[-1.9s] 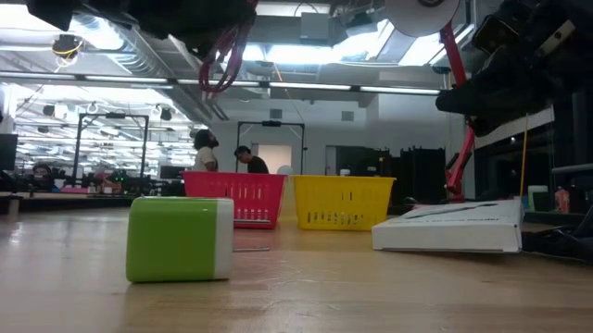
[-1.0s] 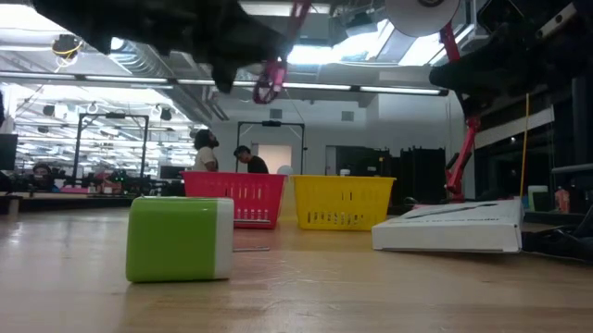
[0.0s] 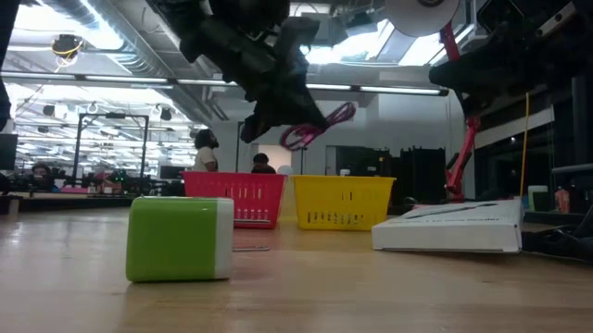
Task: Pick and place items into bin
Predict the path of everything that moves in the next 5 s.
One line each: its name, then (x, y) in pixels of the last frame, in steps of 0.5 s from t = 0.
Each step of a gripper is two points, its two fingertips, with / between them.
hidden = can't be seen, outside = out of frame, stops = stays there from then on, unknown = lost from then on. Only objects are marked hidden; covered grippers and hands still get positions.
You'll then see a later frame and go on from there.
pink coiled cable: (318, 126) (318, 124) (324, 139) (331, 157) (338, 168) (341, 200) stops
robot's left gripper: (321, 126)/(321, 125) (321, 123)/(322, 121) (321, 139)/(322, 137) (339, 154)/(340, 153) (329, 160)/(332, 158) (328, 161)/(334, 155) (340, 123)/(342, 119) (312, 64)/(312, 64) (255, 61)/(255, 61) (223, 56)/(223, 56) (223, 57)/(223, 57)
robot's right gripper: (425, 80)/(425, 80) (424, 79)/(424, 79) (423, 72)/(423, 72) (423, 71)/(423, 71) (423, 71)/(423, 71) (423, 71)/(423, 71) (422, 69)/(422, 69) (423, 74)/(423, 74) (425, 73)/(425, 73) (425, 72)/(425, 72) (453, 111)/(453, 111)

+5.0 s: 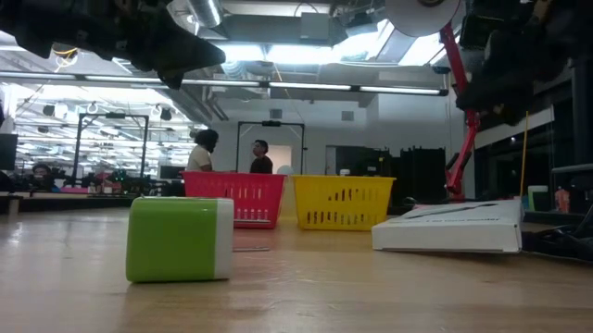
white card reader box: (452, 227) (452, 227) (452, 227) (452, 227) (452, 227) (452, 227) (451, 227) (450, 227) (445, 230) (439, 228) (438, 225)
robot's right gripper: (453, 111)/(453, 111) (471, 104)/(471, 115) (475, 95)/(476, 130) (514, 143)/(522, 172) (505, 167)/(514, 202) (500, 194)/(510, 227) (484, 199)/(496, 235) (478, 192)/(488, 232) (480, 200)/(489, 241) (487, 228)/(488, 232) (480, 213)/(481, 218)

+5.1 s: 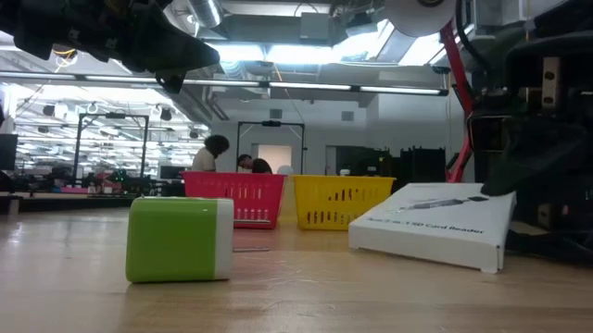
white card reader box: (438, 225) (406, 100) (380, 71) (372, 57) (374, 70) (366, 67) (328, 64) (283, 74) (253, 96) (247, 123) (245, 138)
robot's left gripper: (216, 57)/(216, 57) (215, 46)/(215, 46) (215, 44)/(215, 44) (215, 44)/(215, 44) (215, 45)/(214, 44) (219, 37)/(218, 37) (216, 36)/(216, 36) (188, 38)/(188, 37) (182, 44)/(182, 44) (178, 48)/(178, 48) (177, 48)/(177, 48)
robot's right gripper: (479, 209)/(480, 213) (456, 113)/(455, 118) (423, 79)/(422, 83) (409, 66)/(409, 68) (410, 75)/(410, 76) (403, 78)/(404, 79) (365, 63)/(366, 64) (314, 67)/(315, 69) (288, 80)/(288, 81) (279, 111)/(279, 113) (275, 123)/(275, 124)

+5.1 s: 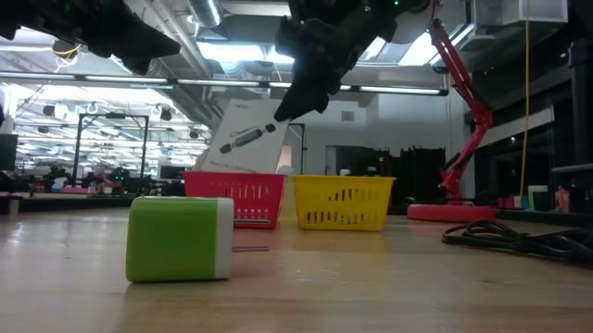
white card reader box: (245, 142) (248, 142) (247, 162) (244, 161) (251, 182) (253, 187) (253, 188) stops
robot's left gripper: (177, 48)/(177, 48) (177, 48)/(177, 48) (177, 49)/(177, 49) (176, 53)/(176, 53) (176, 53)/(176, 53) (176, 54)/(175, 54) (179, 60)/(179, 60) (188, 77)/(188, 77) (226, 124)/(226, 124) (250, 156)/(250, 156) (248, 163)/(248, 163)
robot's right gripper: (275, 123)/(275, 124) (277, 125)/(277, 126) (278, 124)/(278, 127) (277, 123)/(276, 126) (274, 125)/(274, 127) (270, 122)/(270, 123) (261, 110)/(261, 110) (271, 109)/(271, 109) (302, 105)/(302, 105) (303, 100)/(303, 100) (303, 100)/(303, 100)

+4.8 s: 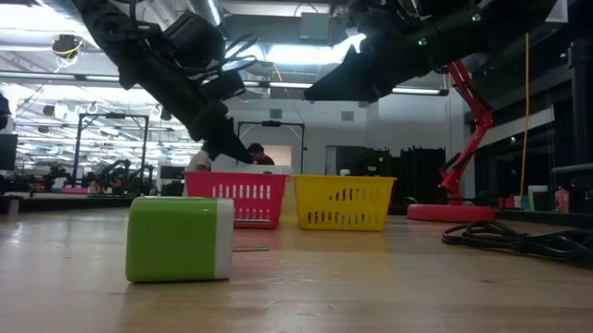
white card reader box: (253, 191) (250, 194) (241, 205) stops
robot's left gripper: (250, 160)/(250, 160) (247, 164)/(247, 164) (239, 171)/(239, 171) (247, 136)/(247, 136) (209, 72)/(209, 72) (157, 42)/(157, 42) (153, 44)/(153, 44) (146, 62)/(146, 62) (146, 62)/(146, 62) (146, 63)/(146, 63) (144, 67)/(144, 67)
robot's right gripper: (303, 100)/(303, 100) (303, 100)/(303, 100) (303, 100)/(303, 100) (303, 98)/(303, 98) (306, 104)/(306, 104) (340, 108)/(340, 108) (384, 108)/(384, 108) (446, 121)/(446, 121) (461, 142)/(467, 145) (468, 156)/(484, 160) (489, 213)/(507, 213)

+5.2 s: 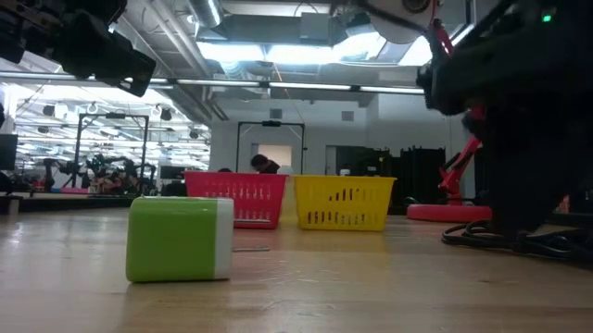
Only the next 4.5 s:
black bundled power cord: (524, 242) (524, 242) (518, 236) (461, 149) (419, 106) (380, 71) (364, 65) (356, 74) (350, 87) (344, 100)
robot's right gripper: (493, 241)/(513, 239) (489, 271)/(510, 268) (501, 271)/(503, 270) (432, 183)/(434, 184) (360, 76)/(361, 78) (332, 48)/(332, 51) (323, 42)/(324, 44) (344, 65)/(345, 66) (333, 78)/(335, 78) (320, 96)/(321, 96)

